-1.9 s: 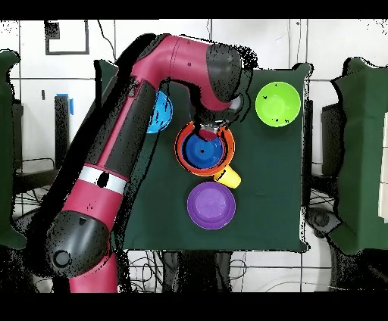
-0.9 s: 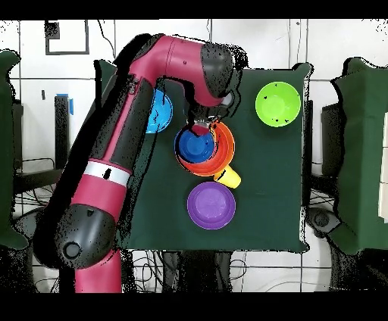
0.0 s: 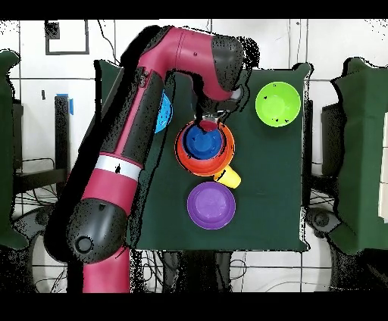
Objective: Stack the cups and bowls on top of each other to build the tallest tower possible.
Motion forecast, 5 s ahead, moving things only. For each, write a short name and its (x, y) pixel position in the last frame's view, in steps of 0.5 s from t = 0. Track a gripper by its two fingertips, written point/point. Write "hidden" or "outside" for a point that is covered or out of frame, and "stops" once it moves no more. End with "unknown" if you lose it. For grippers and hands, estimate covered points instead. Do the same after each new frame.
dark blue cup: (204, 141) (202, 141) (200, 140) (201, 137) (205, 135) (206, 134) (204, 133) (202, 133) (203, 132) (206, 132) (211, 132)
gripper: (203, 131)/(203, 131) (201, 130)/(201, 130) (198, 128)/(198, 128) (200, 125)/(200, 125) (205, 123)/(205, 123) (205, 122)/(205, 122) (203, 122)/(203, 122) (200, 122)/(200, 122) (201, 122)/(201, 122) (205, 121)/(205, 121) (211, 122)/(211, 122)

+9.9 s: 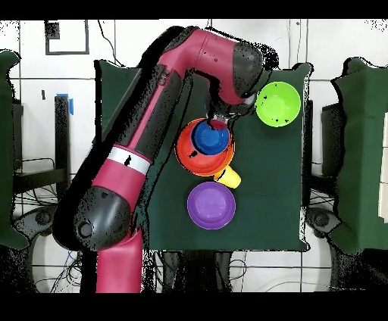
dark blue cup: (212, 137) (211, 139) (207, 141) (202, 142) (201, 142) (202, 142) (206, 142) (213, 142) (218, 143) (216, 142) (215, 142)
gripper: (213, 126)/(213, 126) (213, 128)/(213, 128) (208, 129)/(208, 129) (204, 131)/(204, 131) (203, 131)/(203, 131) (203, 131)/(203, 131) (206, 131)/(206, 131) (216, 131)/(216, 131) (220, 131)/(220, 131) (217, 131)/(217, 131) (216, 131)/(216, 131)

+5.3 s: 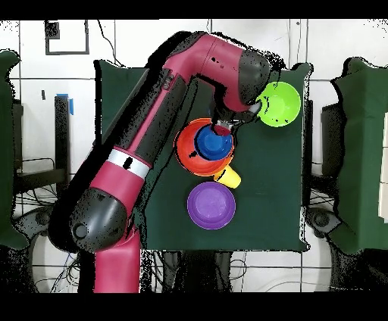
gripper: (216, 131)/(216, 131) (216, 131)/(216, 131) (215, 131)/(215, 131) (212, 131)/(212, 131) (212, 131)/(212, 131) (212, 131)/(212, 131) (211, 130)/(211, 130) (209, 129)/(210, 128) (208, 131)/(212, 120) (208, 127)/(212, 115) (208, 124)/(212, 112)

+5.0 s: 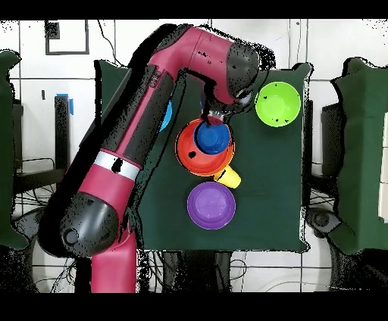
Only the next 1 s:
gripper: (208, 124)/(212, 112) (206, 120)/(210, 108) (205, 117)/(209, 105)

